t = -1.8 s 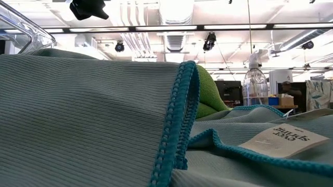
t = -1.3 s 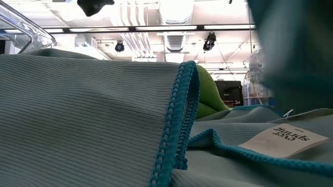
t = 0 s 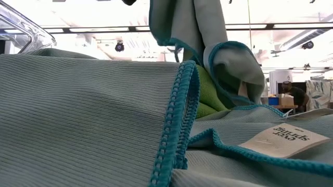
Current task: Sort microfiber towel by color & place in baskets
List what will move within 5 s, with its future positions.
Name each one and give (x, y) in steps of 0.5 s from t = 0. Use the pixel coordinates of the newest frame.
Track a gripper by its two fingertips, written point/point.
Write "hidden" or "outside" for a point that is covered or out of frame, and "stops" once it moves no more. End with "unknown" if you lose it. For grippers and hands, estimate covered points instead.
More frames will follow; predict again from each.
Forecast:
light blue towel with teal trim: (207, 43) (198, 41) (183, 37) (185, 38) (186, 39) (186, 39) (183, 38) (106, 17) (47, 17) (5, 22) (15, 29)

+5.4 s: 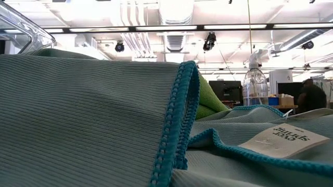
light blue towel with teal trim: hidden hidden hidden hidden hidden hidden hidden hidden hidden (310, 73) (277, 63)
light blue towel with teal trim: hidden hidden hidden hidden hidden hidden hidden hidden hidden (310, 73) (277, 63)

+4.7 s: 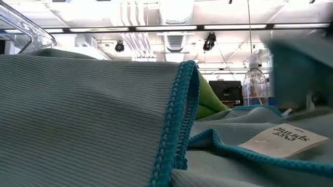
light blue towel with teal trim: (310, 73) (255, 57) (197, 49) (174, 32) (175, 31) (176, 31) (175, 32) (174, 32) (156, 29) (94, 16) hidden
light blue towel with teal trim: (310, 73) (255, 57) (197, 49) (174, 32) (175, 31) (176, 31) (175, 32) (174, 32) (156, 29) (94, 16) hidden

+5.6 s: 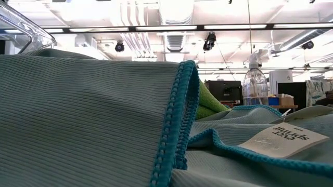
robot's right gripper: outside outside outside outside outside (211, 22)/(214, 27) (210, 41)/(216, 47) (205, 78)/(211, 78) (190, 81)/(197, 81) (178, 73)/(186, 80) (183, 79)/(191, 84)

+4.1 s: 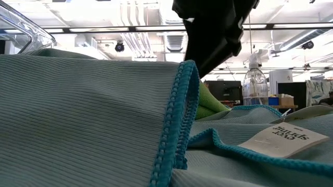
green microfiber towel: (197, 98) (197, 98) (197, 98) (199, 98) (194, 93) (162, 73) (130, 52) (103, 35) (99, 33) (95, 31) (92, 29)
robot's right gripper: (185, 79)/(193, 81) (178, 73)/(186, 80) (184, 81)/(191, 85) (198, 101)/(201, 101) (177, 76)/(177, 77) outside outside outside outside outside outside

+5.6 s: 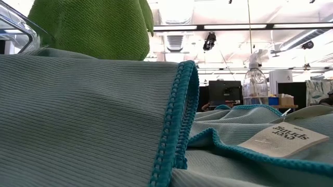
green microfiber towel: (91, 27) (90, 26) (77, 30) (62, 34) (41, 47) (33, 49) (30, 48) (25, 49) hidden hidden hidden
robot's left gripper: outside outside outside outside (57, 20)/(57, 20) (35, 34)/(35, 34) (27, 30)/(27, 30) (14, 38)/(8, 32) (50, 14)/(48, 7) outside (76, 5)/outside
robot's right gripper: outside outside outside outside outside outside outside outside outside/(182, 13) (216, 45)/(224, 53) (241, 81)/(248, 86)

